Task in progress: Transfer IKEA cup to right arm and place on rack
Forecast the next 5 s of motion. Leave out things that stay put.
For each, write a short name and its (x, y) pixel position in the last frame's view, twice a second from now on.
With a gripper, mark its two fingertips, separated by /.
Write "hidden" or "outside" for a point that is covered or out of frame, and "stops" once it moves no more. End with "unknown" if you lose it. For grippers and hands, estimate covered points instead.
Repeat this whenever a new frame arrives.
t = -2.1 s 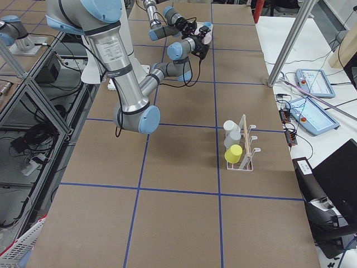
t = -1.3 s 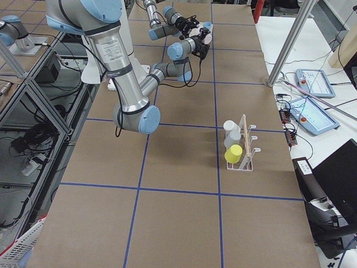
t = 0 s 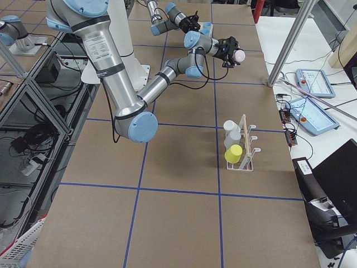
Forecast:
pink cup: (238, 56) (248, 80) (259, 106) (269, 136) (269, 141) (265, 144) (262, 147) (259, 149) (256, 152) stops
robot's left gripper: (199, 45)/(203, 35) (203, 39)/(207, 33) (202, 35)/(207, 32) (202, 35)/(206, 33) (202, 35)/(206, 33) (201, 35)/(206, 34) (201, 35)/(205, 34) (201, 35)/(205, 33) (201, 35)/(205, 33) (200, 33)/(204, 31) (203, 26)/(207, 25)
robot's right gripper: (242, 52)/(239, 64) (256, 75)/(254, 85) (265, 101)/(263, 111) (274, 129)/(275, 141) (273, 136)/(274, 147) (269, 138)/(270, 149) (266, 141)/(267, 152) (266, 144)/(266, 155) (264, 142)/(265, 157) (268, 136)/(270, 152) (272, 117)/(274, 135)

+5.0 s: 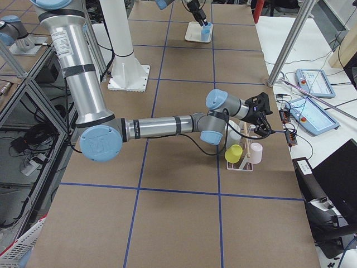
light blue cup: (208, 28) (208, 28) (208, 28) (208, 28) (208, 28) (208, 28) (208, 28) (208, 28) (208, 25) (210, 19) (219, 14)
robot's left gripper: (203, 25)/(207, 25) (204, 13)/(207, 16) (205, 6)/(206, 11) (207, 11)/(207, 16) (208, 14)/(208, 19) (208, 16)/(209, 21) (206, 19)/(207, 24) (206, 21)/(206, 25) (205, 24)/(205, 24) (209, 12)/(209, 12) (219, 4)/(220, 4)
robot's right gripper: (271, 115)/(274, 132) (257, 81)/(256, 99) (235, 56)/(231, 74) (222, 43)/(218, 59) (219, 41)/(215, 57) stops

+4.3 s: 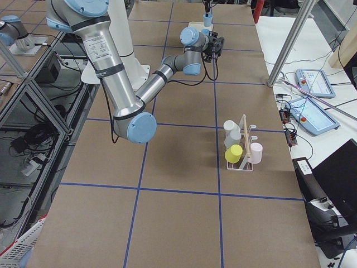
light blue cup: (208, 20) (216, 16) (225, 12) (227, 15) (225, 20) (221, 22) (217, 26) (213, 32) (210, 37) (208, 40) (208, 40)
robot's left gripper: (207, 17)/(207, 17) (216, 5)/(216, 5) (224, 6)/(224, 6) (225, 14)/(225, 14) (221, 22)/(221, 21) (217, 23)/(217, 23) (212, 29)/(212, 29) (204, 36)/(204, 36) (202, 40)/(202, 40) stops
robot's right gripper: (217, 42)/(213, 58) (217, 42)/(213, 57) (216, 39)/(211, 54) (215, 35)/(209, 50) (211, 29)/(205, 44) (211, 29)/(206, 44) (215, 34)/(209, 48) stops

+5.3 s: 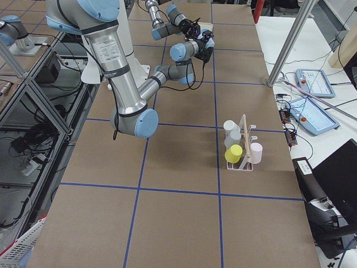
light blue cup: (208, 41) (208, 41) (212, 43) (225, 52) (237, 60) (249, 70) (257, 88) (265, 106) (271, 122) (267, 130) (264, 132)
robot's left gripper: (201, 43)/(201, 43) (200, 44)/(202, 42) (197, 47)/(204, 35) (197, 47)/(204, 34) (199, 47)/(205, 35) (204, 47)/(210, 37) (208, 42)/(213, 36) (208, 37)/(214, 34) stops
robot's right gripper: (213, 36)/(207, 50) (213, 37)/(209, 48) (213, 37)/(210, 47) (220, 38)/(217, 48) (237, 49)/(234, 61) (255, 66)/(254, 78) (266, 83)/(265, 94) (275, 103)/(275, 113) (277, 116)/(278, 126) (273, 124)/(274, 133) (270, 127)/(271, 136)

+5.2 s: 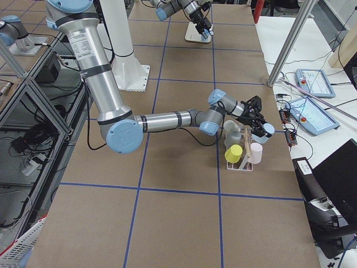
light blue cup: (263, 133) (261, 135) (259, 137) (257, 138) (256, 140) (254, 143) stops
robot's left gripper: (207, 38)/(213, 34) (207, 38)/(213, 34) (207, 38)/(213, 34) (207, 38)/(213, 34) (207, 37)/(213, 34) (207, 36)/(213, 32) (208, 29)/(214, 27) (211, 17)/(216, 18) (213, 9)/(216, 13) (211, 14)/(213, 19) (209, 19)/(212, 23)
robot's right gripper: (269, 127)/(270, 136) (266, 128)/(267, 137) (263, 131)/(264, 140) (262, 131)/(263, 141) (261, 129)/(263, 141) (265, 121)/(268, 135) (263, 103)/(268, 118) (248, 74)/(249, 90) (228, 50)/(227, 66) (219, 43)/(216, 59) (216, 42)/(213, 58)

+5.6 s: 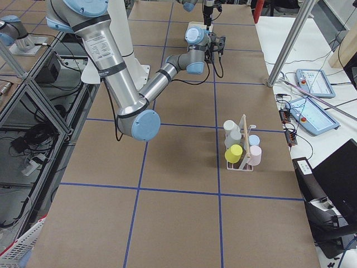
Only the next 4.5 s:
light blue cup: (205, 35) (205, 35) (205, 35) (205, 33) (208, 29) (215, 21) (222, 13) (225, 13) (223, 17) (218, 20)
robot's left gripper: (205, 25)/(207, 30) (204, 26)/(206, 30) (203, 28)/(205, 32) (203, 31)/(203, 32) (205, 23)/(205, 23) (211, 7)/(211, 7) (220, 5)/(220, 5) (221, 13)/(222, 13) (219, 18)/(219, 18) (213, 23)/(213, 23)
robot's right gripper: (215, 43)/(213, 59) (215, 43)/(213, 59) (215, 44)/(212, 59) (215, 44)/(212, 59) (215, 43)/(213, 58) (215, 42)/(212, 58) (215, 39)/(212, 55) (213, 37)/(208, 52) (206, 32)/(201, 47) (204, 28)/(199, 43)

